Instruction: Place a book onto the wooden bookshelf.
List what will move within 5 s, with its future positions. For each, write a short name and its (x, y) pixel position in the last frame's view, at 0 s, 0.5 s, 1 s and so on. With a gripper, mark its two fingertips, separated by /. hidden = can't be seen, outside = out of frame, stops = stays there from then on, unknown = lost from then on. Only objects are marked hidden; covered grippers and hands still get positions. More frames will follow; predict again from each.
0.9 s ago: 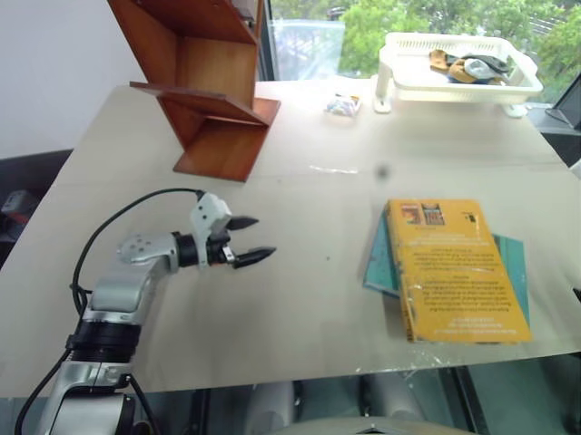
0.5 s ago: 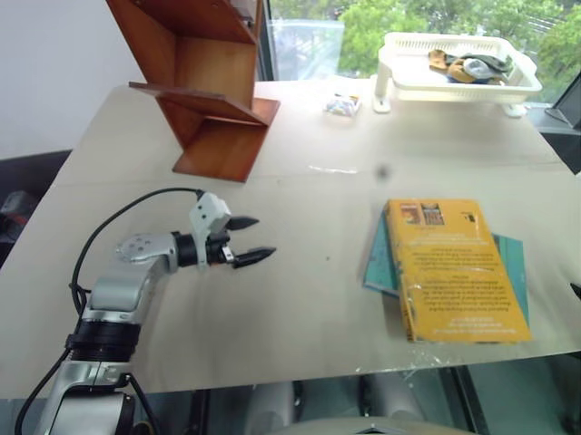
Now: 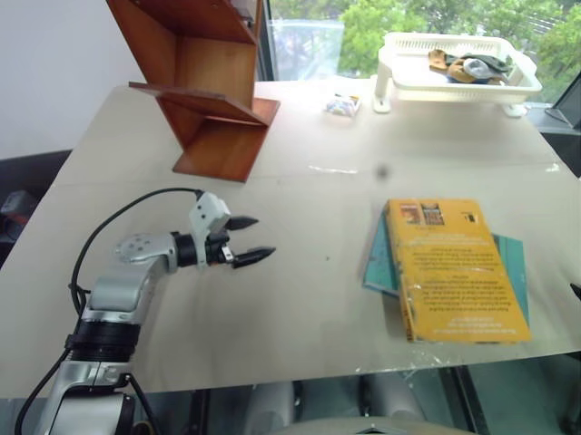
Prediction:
yellow paperback book: (450, 267) (450, 267) (429, 267) (411, 263) (396, 259) (397, 260) (399, 260) (403, 259) (403, 179) (368, 89) (287, 77)
left gripper: (259, 220)/(276, 249) (261, 227)/(269, 262) (264, 218)/(267, 255) (266, 221)/(269, 257) (268, 224)/(271, 260) (315, 228)/(313, 253) (363, 233)/(355, 246) (366, 242)/(360, 250) (357, 188)/(352, 194) (322, 110)/(318, 120) (257, 78)/(254, 96)
right gripper: (570, 284)/(579, 253) (547, 262)/(579, 234) (484, 277)/(505, 241) (463, 267)/(484, 232) (448, 259)/(469, 226) (495, 295)/(512, 253) (543, 330)/(555, 280) (545, 327)/(557, 277) outside outside outside

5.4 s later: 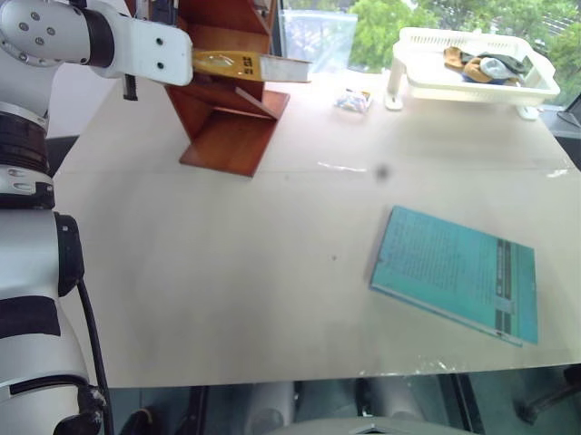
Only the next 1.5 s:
yellow paperback book: (222, 68) (210, 74) stops
left gripper: (205, 53)/(203, 77) (199, 43)/(195, 86) (163, 32)/(167, 92) (241, 195)/(259, 230)

